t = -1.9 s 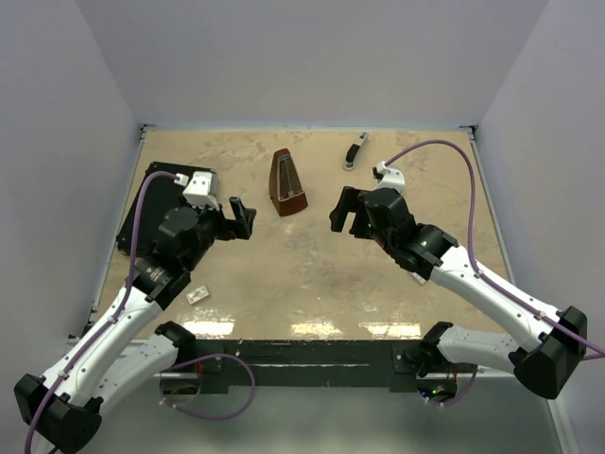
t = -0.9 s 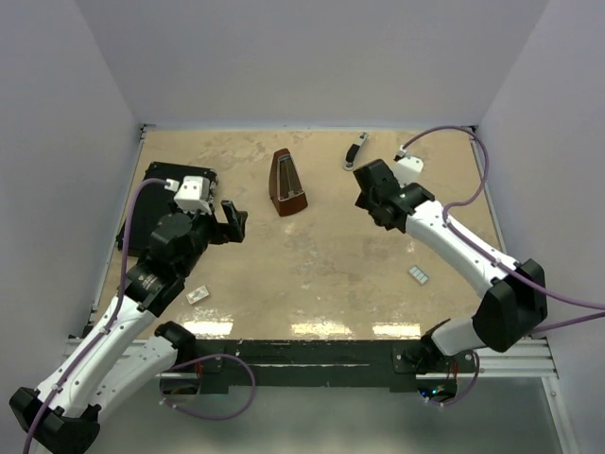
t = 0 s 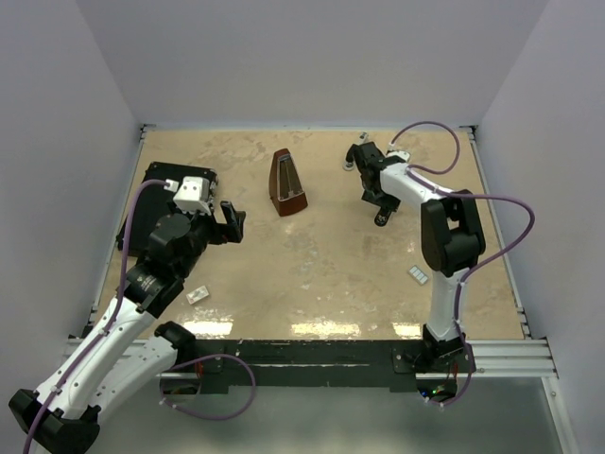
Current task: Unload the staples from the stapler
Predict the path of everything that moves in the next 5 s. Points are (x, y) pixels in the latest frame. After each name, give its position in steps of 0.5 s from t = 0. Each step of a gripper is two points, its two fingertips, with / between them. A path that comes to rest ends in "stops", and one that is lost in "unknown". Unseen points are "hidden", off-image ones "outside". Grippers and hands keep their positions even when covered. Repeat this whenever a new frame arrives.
black stapler: (388, 206) (386, 210) (359, 225) (334, 225) (330, 224) (328, 225) (327, 230) (326, 235) (323, 240) (320, 240) (310, 238)
robot's left gripper: (210, 208)/(244, 212) (210, 208)/(243, 212) (238, 223)/(263, 225) (271, 238)/(289, 237) (302, 245)/(318, 245) (311, 242)/(325, 241) (315, 242)/(327, 241) (322, 248)/(330, 247) (325, 251)/(325, 251) (322, 251)/(322, 250) (305, 254)/(305, 254)
robot's right gripper: (378, 203)/(394, 208) (383, 209)/(391, 212) (361, 224)/(370, 225) (340, 227)/(348, 227) (334, 226)/(341, 227) (335, 230)/(342, 230) (334, 233)/(340, 233) (334, 239)/(341, 239) (328, 243)/(341, 242) (325, 255)/(334, 253) (332, 242)/(338, 241)

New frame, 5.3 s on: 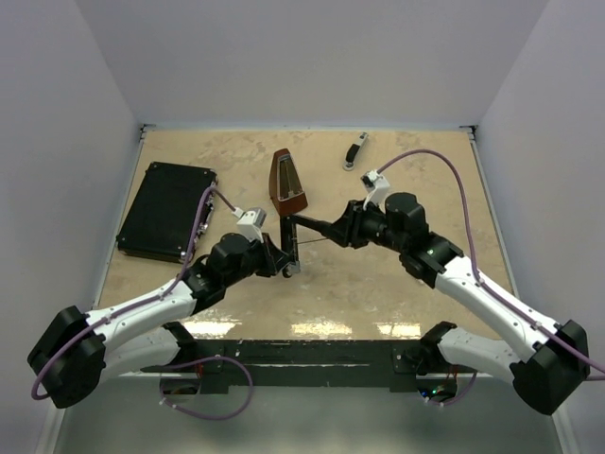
black stapler: (299, 237) (295, 239) (295, 241) (305, 239) (304, 235) (306, 230) (314, 228) (320, 236) (317, 231) stops
robot's left gripper: (290, 258)/(291, 258) (276, 271)/(276, 271) (278, 277)/(279, 277) (285, 278)/(285, 278) (278, 261)/(279, 262) (281, 256)/(281, 257) (300, 260)/(301, 260) (303, 277)/(304, 277) (303, 273)/(303, 273) (308, 267)/(308, 267) (309, 264)/(310, 264)
robot's right gripper: (325, 229)/(332, 228) (312, 218)/(319, 216) (308, 201)/(318, 199) (304, 190)/(315, 190) (303, 184)/(313, 185) (302, 187)/(313, 188) (306, 176)/(326, 175) (308, 179)/(330, 180) (320, 166)/(346, 168) (324, 214)/(340, 214) (311, 221)/(322, 222)

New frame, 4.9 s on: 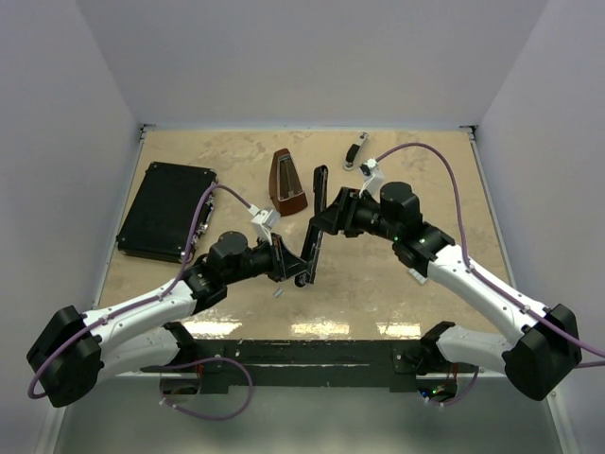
black stapler: (314, 228) (314, 228) (312, 229) (316, 231) (354, 216) (399, 197) stops
robot's left gripper: (309, 264)/(310, 264) (309, 264)/(309, 264) (309, 263)/(311, 264) (303, 260)/(311, 264) (298, 244)/(311, 253) (251, 226)/(280, 244) (231, 220)/(265, 234) (227, 219)/(261, 232) (217, 217)/(253, 227) (219, 217)/(254, 228) (227, 222)/(257, 233)
robot's right gripper: (310, 221)/(323, 221) (313, 226)/(321, 226) (314, 226)/(319, 227) (315, 226)/(321, 227) (359, 205)/(366, 207) (399, 191)/(405, 194) (398, 193)/(405, 194) (392, 175)/(408, 180) (347, 140)/(367, 147) (345, 153)/(362, 158) (352, 155)/(359, 156)

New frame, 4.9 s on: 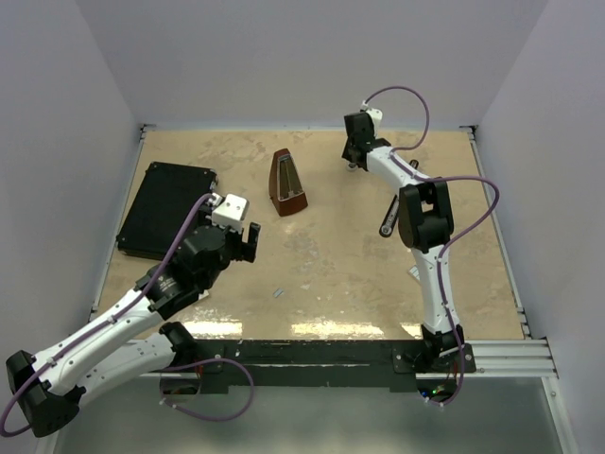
silver stapler: (357, 151) (367, 176) (338, 226) (341, 229) (345, 225) (331, 221) (329, 221) (330, 222) (316, 227) (302, 227) (298, 238)
robot's left gripper: (227, 221)/(257, 231) (232, 223)/(258, 233) (232, 222)/(257, 233) (231, 221)/(257, 231) (239, 225)/(259, 233) (286, 233)/(302, 236) (313, 236)/(327, 238) (327, 235)/(328, 235) (307, 244)/(307, 244) (292, 246)/(293, 246) (282, 261)/(282, 261)
robot's right gripper: (351, 153)/(358, 155) (362, 176)/(369, 177) (338, 232)/(345, 231) (335, 239)/(351, 238) (341, 238)/(350, 237) (333, 235)/(340, 235) (330, 239)/(337, 239) (330, 242)/(337, 242) (331, 246)/(337, 245) (330, 229)/(337, 227) (317, 220)/(324, 218)

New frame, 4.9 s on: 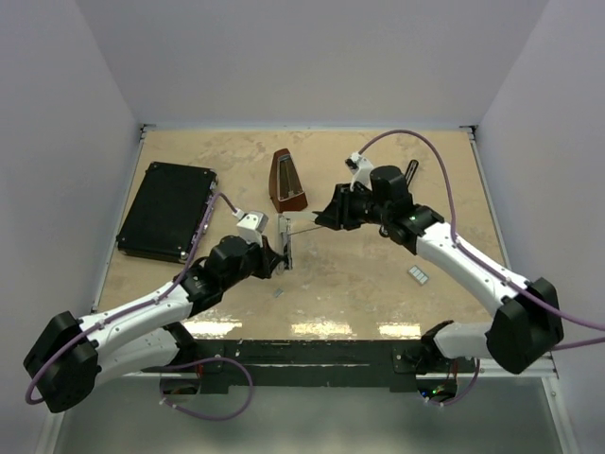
silver stapler: (293, 235) (318, 253) (322, 255) (310, 247) (300, 234) (299, 232) (301, 235) (319, 244) (330, 247) (330, 253) (330, 255)
robot's left gripper: (283, 259)/(284, 259) (297, 286)/(297, 286) (300, 287)/(300, 287) (292, 274)/(292, 275) (281, 260)/(281, 260) (277, 257)/(277, 257) (280, 261)/(280, 261) (304, 277)/(304, 277) (312, 282)/(313, 282) (309, 286)/(309, 286) (310, 294)/(310, 294)
robot's right gripper: (319, 218)/(326, 217) (318, 194)/(329, 193) (313, 194)/(325, 193) (309, 160)/(330, 163) (310, 191)/(329, 196) (296, 200)/(312, 204) (295, 205)/(311, 207) (309, 209)/(332, 206) (326, 209)/(352, 205) (324, 205)/(351, 202) (312, 202)/(338, 200)

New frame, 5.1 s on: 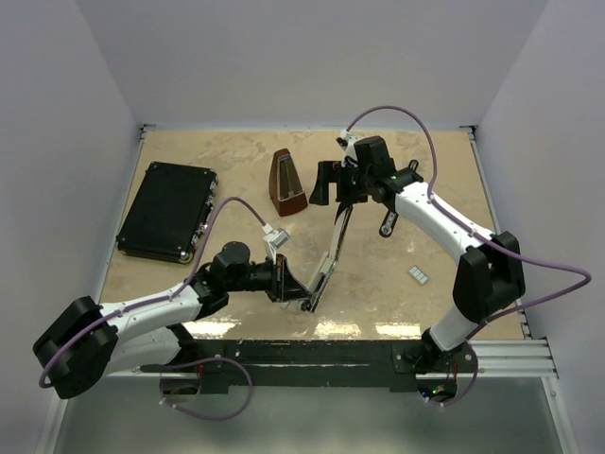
silver stapler: (330, 255) (323, 249) (314, 238) (309, 231) (311, 223) (316, 220) (344, 209) (357, 192) stops
robot's left gripper: (311, 293)/(311, 294) (311, 289)/(311, 289) (306, 273)/(306, 274) (304, 269)/(305, 269) (308, 263)/(308, 263) (306, 251)/(317, 255) (278, 236)/(303, 249) (255, 240)/(284, 252) (244, 237)/(275, 246) stops
robot's right gripper: (311, 201)/(337, 199) (307, 159)/(335, 159) (329, 187)/(352, 186) (308, 226)/(326, 224) (310, 230)/(318, 229) (313, 227)/(317, 227) (342, 212)/(347, 214) (354, 188)/(359, 189) (354, 186)/(365, 191) (369, 187)/(396, 201) (405, 229)/(431, 249)

